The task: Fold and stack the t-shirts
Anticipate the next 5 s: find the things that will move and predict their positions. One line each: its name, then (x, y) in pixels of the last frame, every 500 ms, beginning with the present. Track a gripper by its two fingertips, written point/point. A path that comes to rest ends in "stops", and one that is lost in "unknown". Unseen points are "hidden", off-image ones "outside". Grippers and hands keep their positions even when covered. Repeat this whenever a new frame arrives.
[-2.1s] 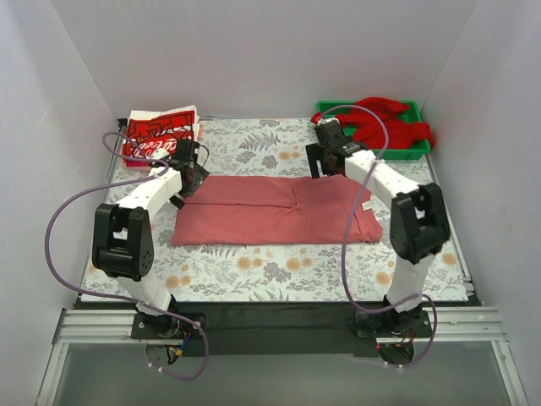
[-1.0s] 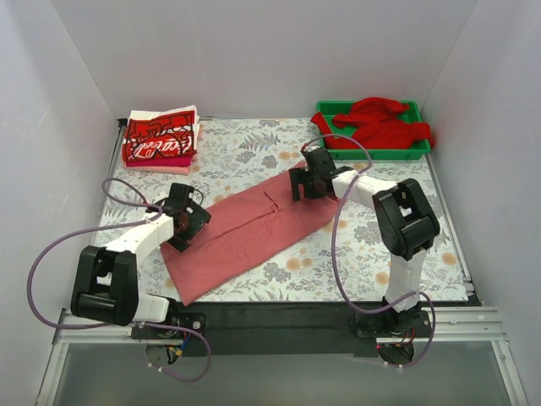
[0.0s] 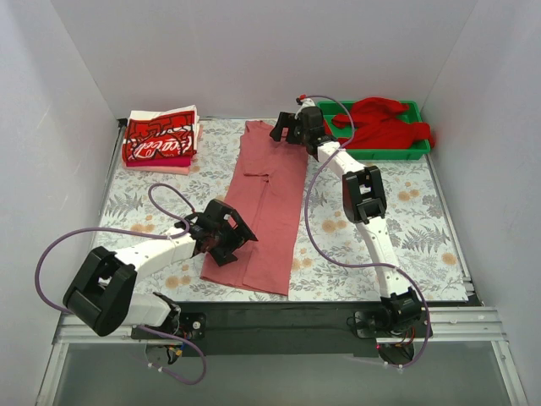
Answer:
dusty pink t-shirt: (263, 209) (267, 209) (275, 211) (276, 211) (276, 211) (276, 211) (276, 211) (275, 211) (274, 208) (273, 192) (273, 182)
robot's left gripper: (237, 259)/(257, 240) (248, 264)/(270, 246) (273, 269)/(296, 256) (247, 271)/(274, 257) (210, 290)/(236, 278) (223, 289)/(231, 285) (235, 287)/(237, 286) (235, 288)/(237, 287) (243, 272)/(245, 271) (245, 225)/(246, 224) (242, 192)/(243, 191)
robot's right gripper: (271, 134)/(289, 136) (268, 135)/(286, 135) (273, 107)/(296, 102) (295, 156)/(319, 152) (313, 221)/(336, 219) (317, 236)/(338, 234) (314, 287)/(330, 282) (315, 292)/(318, 291) (310, 270)/(310, 270) (308, 227)/(308, 227) (308, 195)/(308, 195)

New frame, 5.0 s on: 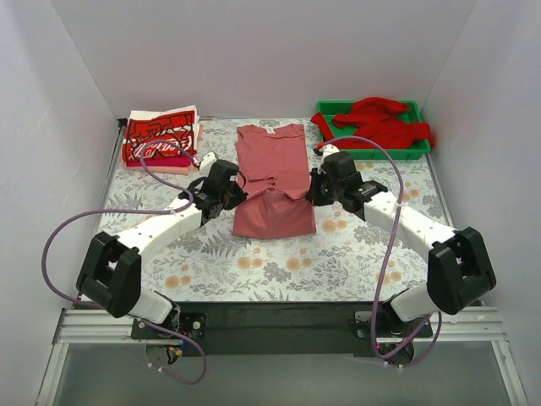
dusty pink t-shirt: (273, 182) (273, 179) (273, 178) (274, 178) (274, 178) (274, 178) (273, 181) (271, 195) (274, 210) (271, 200) (270, 197)
robot's left gripper: (243, 195)/(244, 194) (238, 181)/(239, 180) (235, 180)/(243, 175) (227, 199)/(248, 184) (226, 231)/(243, 217) (233, 227)/(239, 221) (238, 222)/(239, 221) (234, 255)/(235, 254) (230, 240)/(231, 239) (223, 208)/(225, 207) (224, 183)/(225, 182)
robot's right gripper: (307, 196)/(307, 196) (307, 183)/(307, 183) (303, 179)/(313, 178) (305, 197)/(326, 195) (308, 222)/(325, 224) (311, 224)/(319, 226) (312, 225)/(312, 225) (319, 255)/(319, 255) (323, 241)/(323, 241) (314, 209)/(314, 209) (315, 188)/(315, 188)

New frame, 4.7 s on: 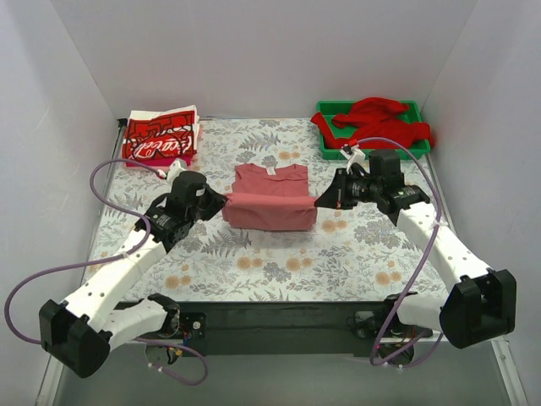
dusty pink t-shirt: (270, 198) (270, 196) (269, 192) (269, 188) (270, 187) (270, 191) (270, 217) (270, 219) (270, 219) (274, 219) (277, 218)
robot's left gripper: (224, 199)/(225, 197) (224, 178)/(225, 177) (223, 167)/(224, 165) (217, 166)/(235, 150) (232, 187)/(252, 171) (236, 211)/(257, 195) (223, 235)/(244, 220) (217, 230)/(242, 216) (223, 223)/(243, 215) (243, 215)/(248, 213) (244, 207)/(246, 206)
robot's right gripper: (315, 202)/(315, 202) (314, 183)/(314, 183) (308, 164)/(308, 164) (301, 149)/(316, 154) (286, 185)/(303, 184) (284, 213)/(303, 210) (289, 244)/(309, 237) (311, 224)/(335, 221) (314, 228)/(338, 225) (315, 229)/(339, 224) (321, 230)/(346, 226)

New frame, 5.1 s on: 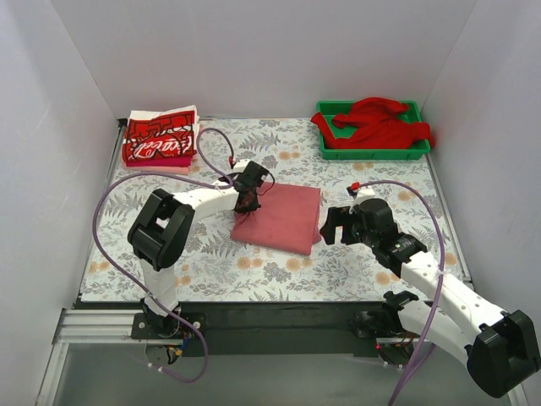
dusty pink t-shirt: (278, 217) (253, 197) (215, 146) (206, 127) (198, 113) (191, 97) (175, 105) (165, 119) (162, 126) stops
robot's left gripper: (245, 208)/(248, 207) (221, 173)/(223, 173) (194, 125)/(196, 125) (192, 102)/(194, 103) (188, 93)/(190, 94) (176, 72)/(179, 73) (154, 85)/(156, 86) (138, 104)/(141, 104) (118, 109)/(142, 110) (129, 112)/(156, 103) (207, 186)/(234, 172)
robot's right gripper: (321, 230)/(346, 226) (327, 228)/(353, 224) (336, 229)/(363, 227) (340, 234)/(367, 232) (340, 235)/(367, 234) (340, 237)/(367, 236) (340, 237)/(367, 236) (342, 237)/(369, 236) (343, 237)/(371, 236) (342, 232)/(370, 231) (343, 224)/(371, 225)

